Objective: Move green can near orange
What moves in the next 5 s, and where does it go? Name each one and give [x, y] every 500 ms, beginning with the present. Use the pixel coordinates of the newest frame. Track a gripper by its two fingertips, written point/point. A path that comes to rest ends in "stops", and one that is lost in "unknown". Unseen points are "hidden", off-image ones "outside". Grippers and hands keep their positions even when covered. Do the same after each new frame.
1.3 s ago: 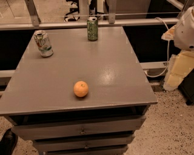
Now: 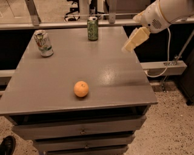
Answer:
green can: [92, 29] [92, 29] [92, 29] [92, 29] [92, 29] [94, 28] [97, 27] [104, 32] [108, 42] [108, 53] [102, 62]
robot gripper: [124, 51]/[124, 47] [112, 44]/[113, 40] [104, 41]/[105, 36] [91, 34]/[94, 30] [85, 30]/[89, 26] [86, 28]/[91, 25] [91, 28]/[95, 24] [98, 35]/[101, 28] [103, 46]/[105, 36] [104, 58]/[105, 46] [100, 69]/[98, 55]

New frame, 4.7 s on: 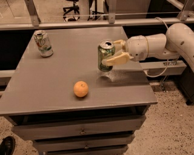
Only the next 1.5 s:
green can: [106, 56] [100, 65] [98, 72] [97, 73]
robot gripper: [103, 62]/[102, 49] [98, 72]/[96, 58] [96, 79]/[93, 65] [96, 80]/[93, 66]

